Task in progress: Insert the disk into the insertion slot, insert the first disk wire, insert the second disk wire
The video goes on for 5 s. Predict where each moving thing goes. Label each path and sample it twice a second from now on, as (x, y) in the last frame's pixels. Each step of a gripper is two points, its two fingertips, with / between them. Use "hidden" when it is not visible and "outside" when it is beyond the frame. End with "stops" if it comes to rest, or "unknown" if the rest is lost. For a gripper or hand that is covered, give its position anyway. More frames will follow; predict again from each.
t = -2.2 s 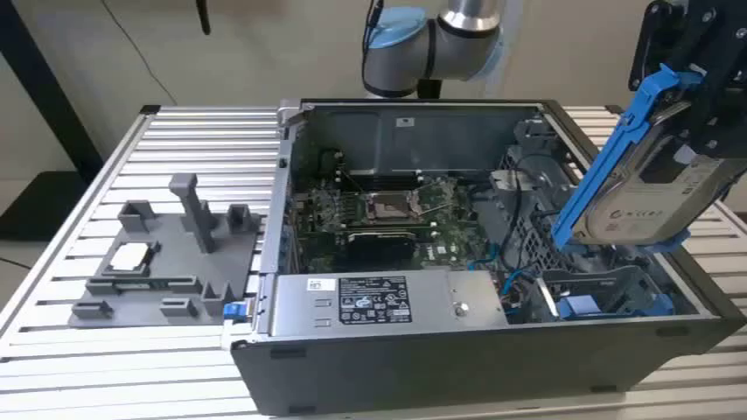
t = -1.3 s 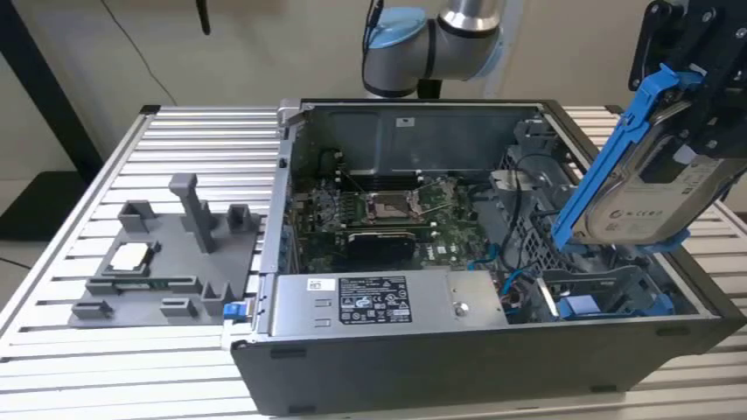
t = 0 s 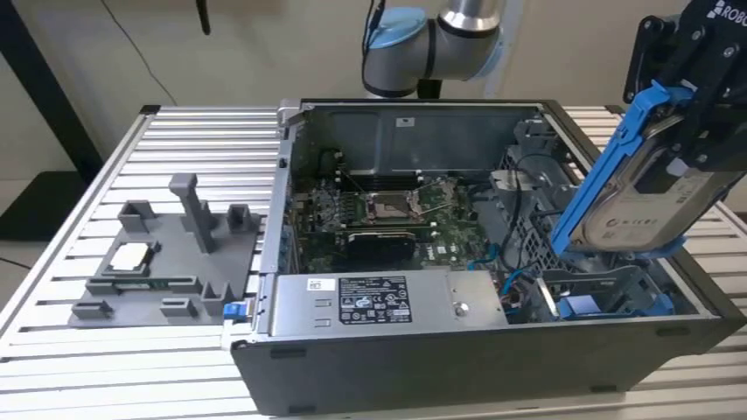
hard disk in blue caddy: (647, 180) (644, 185) (642, 189) (640, 191) (639, 193) (638, 195) (637, 198) (637, 203) (637, 209) (636, 214) (634, 220)
gripper: (630, 170)/(647, 189) (627, 175)/(644, 194) (625, 178)/(642, 197) (623, 180)/(640, 199) (622, 183)/(638, 202) (621, 184)/(637, 203) (621, 184)/(637, 203) (620, 186)/(636, 205) (620, 192)/(636, 211) (622, 199)/(638, 218) (621, 207)/(637, 226)

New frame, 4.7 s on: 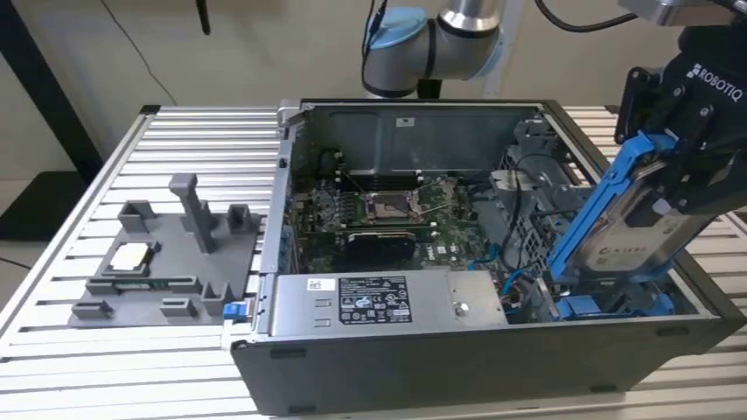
hard disk in blue caddy: (636, 216) (633, 223) (631, 229) (628, 234) (625, 239) (622, 244) (619, 250) (617, 252) stops
gripper: (621, 202)/(637, 222) (620, 210)/(636, 229) (617, 216)/(632, 236) (615, 221)/(630, 240) (611, 226)/(625, 246) (607, 233)/(620, 252) (602, 239)/(615, 258) (601, 240)/(614, 260) stops

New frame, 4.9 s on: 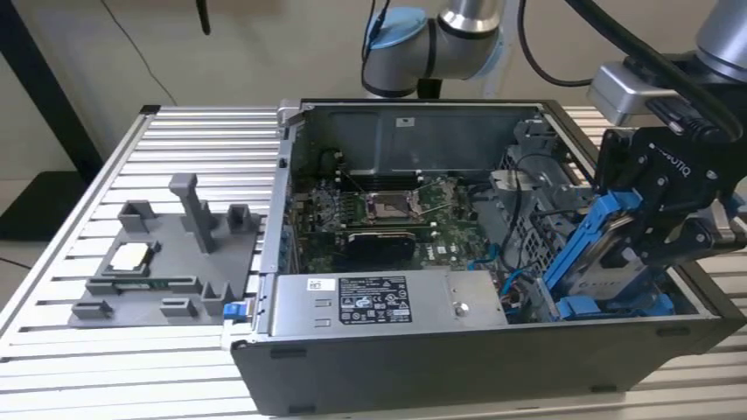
hard disk in blue caddy: (616, 255) (613, 262) (606, 272) (596, 287) (589, 296) stops
gripper: (599, 244)/(611, 263) (598, 245)/(611, 264) (598, 243)/(612, 265) (597, 240)/(614, 266) (597, 240)/(615, 266) (597, 240)/(615, 266) (598, 239)/(616, 265) (602, 232)/(621, 258) (602, 224)/(621, 250) (605, 213)/(624, 238) (604, 204)/(622, 229)

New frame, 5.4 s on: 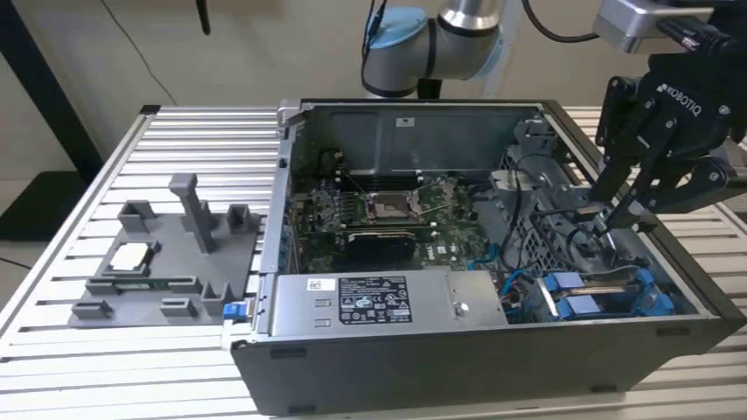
gripper: (600, 199)/(617, 224) (594, 195)/(611, 220) (589, 199)/(605, 224) (585, 198)/(599, 223) (581, 201)/(595, 226) (579, 203)/(588, 221) (579, 205)/(582, 212) (579, 205)/(582, 213) (579, 206)/(582, 214) (582, 211)/(585, 219) (586, 218)/(590, 225)

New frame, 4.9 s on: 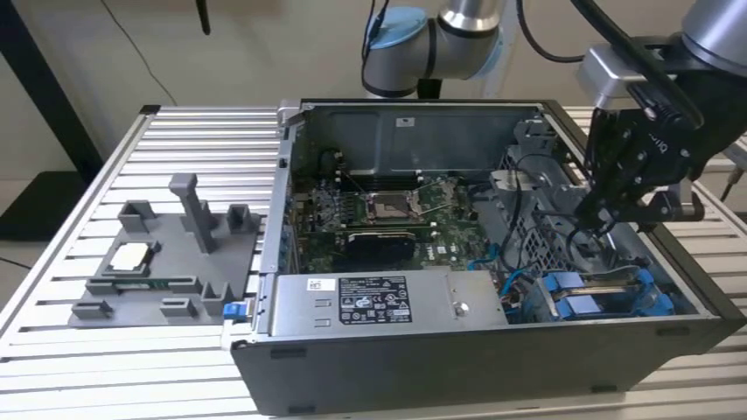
black disk cable: (558, 215) (561, 216) (563, 216) (566, 216) (568, 217) (570, 217) (573, 217) (576, 217) (580, 217) stops
gripper: (585, 216)/(589, 224) (591, 222)/(595, 230) (597, 228)/(602, 235) (603, 232)/(608, 240) (604, 234)/(608, 241) (607, 238)/(611, 245) (611, 241)/(616, 248) (614, 248)/(619, 255) (616, 253)/(621, 260) (617, 256)/(622, 264) (617, 261)/(622, 268)

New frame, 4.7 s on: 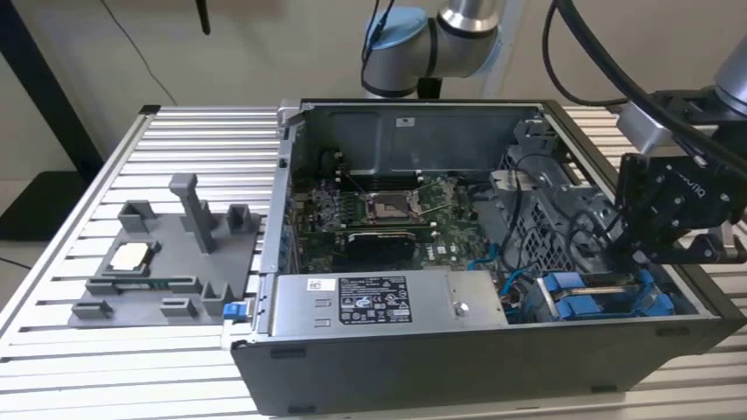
gripper: (618, 258)/(622, 266) (617, 262)/(622, 269) (616, 263)/(621, 271) (616, 265)/(621, 272) (616, 267)/(620, 274) (614, 270)/(619, 277) (614, 270)/(619, 278) (613, 261)/(626, 280) (623, 247)/(637, 266) (634, 233)/(649, 252) (646, 217)/(662, 237)

